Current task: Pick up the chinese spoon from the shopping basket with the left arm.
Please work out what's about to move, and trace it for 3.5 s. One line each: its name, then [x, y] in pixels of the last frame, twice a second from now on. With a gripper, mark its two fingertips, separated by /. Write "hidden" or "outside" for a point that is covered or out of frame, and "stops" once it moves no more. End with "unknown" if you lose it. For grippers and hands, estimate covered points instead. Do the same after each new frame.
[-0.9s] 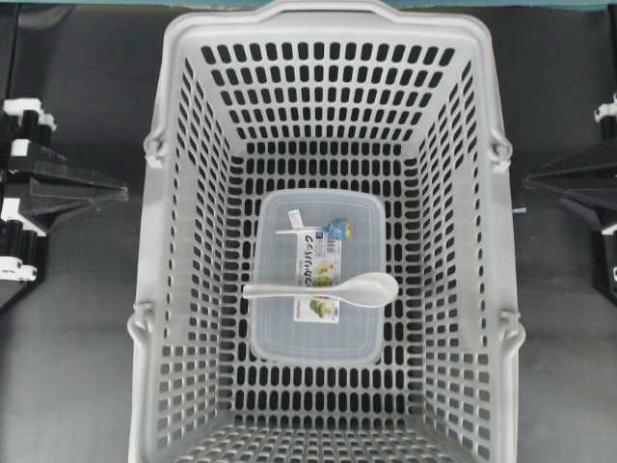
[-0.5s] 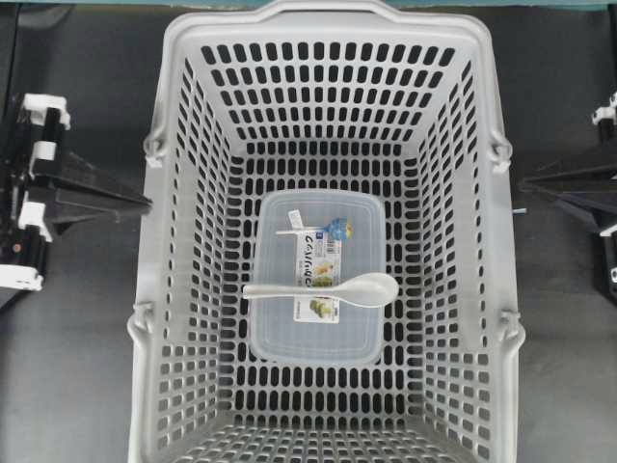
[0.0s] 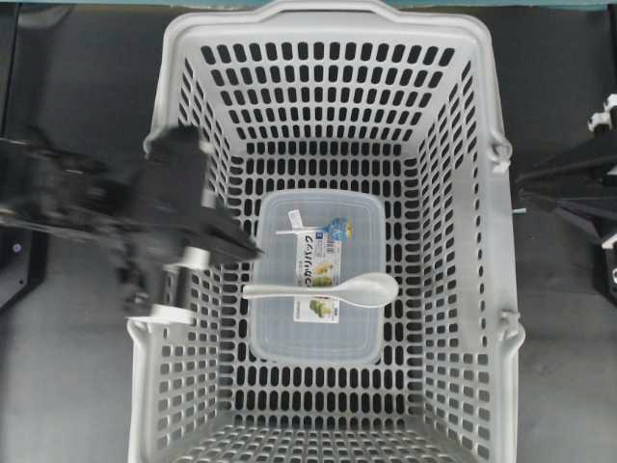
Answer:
white chinese spoon: [330, 290] [330, 291] [330, 293] [332, 295] [337, 295] [342, 292] stops
robot's left gripper: [256, 250]/[255, 257] [298, 261]/[291, 303] [315, 276]/[306, 337] [314, 301]/[312, 315] [327, 293]/[326, 308] [325, 273]/[323, 291] stops
robot's right gripper: [527, 200]/[524, 166] [530, 226]/[523, 149] stops

